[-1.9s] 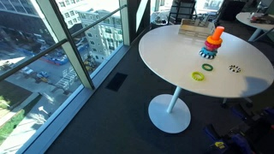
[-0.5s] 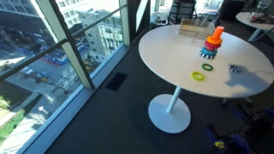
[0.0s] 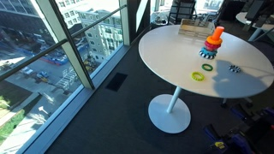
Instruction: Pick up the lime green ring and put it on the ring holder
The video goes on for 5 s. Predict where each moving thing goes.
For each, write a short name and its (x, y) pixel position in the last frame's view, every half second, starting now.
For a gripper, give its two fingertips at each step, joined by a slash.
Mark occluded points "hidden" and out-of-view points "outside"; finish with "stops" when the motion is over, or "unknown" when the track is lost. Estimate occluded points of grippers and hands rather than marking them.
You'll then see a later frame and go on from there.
gripper: (259, 27)/(247, 31) (244, 36)/(230, 39) (238, 42)/(224, 45) (238, 43)/(224, 47) (226, 49)/(213, 53) (216, 59)/(203, 64) (210, 68)/(198, 73) (211, 71)/(198, 76) (208, 72)/(196, 77) (206, 72)/(194, 77) (205, 72)/(193, 77)

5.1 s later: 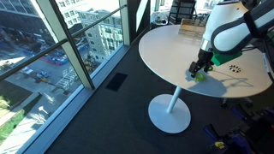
lime green ring: (199, 77) (198, 77) (198, 76) (202, 68) (208, 55) (213, 44) (217, 36) (220, 27) (220, 24) (220, 26) (219, 28)
gripper: (205, 72)/(193, 77) (203, 73)/(192, 77) (201, 74)/(192, 77) (203, 70)/(193, 72) (212, 54)/(202, 57) (219, 40)/(208, 41) (226, 29)/(215, 30) (227, 25)/(216, 25) (225, 24)/(214, 24) (225, 26)/(213, 26) (224, 28)/(213, 28)

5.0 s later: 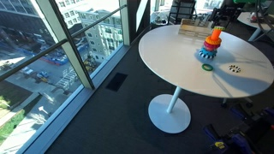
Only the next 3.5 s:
lime green ring: (219, 28) (218, 29) (215, 35) (214, 38) stops
gripper: (224, 28)/(213, 28) (224, 30)/(212, 30) (222, 34)/(210, 34) (226, 37)/(213, 38) (239, 37)/(227, 38) (256, 29)/(242, 32) (264, 24)/(248, 27) (263, 26)/(246, 29)

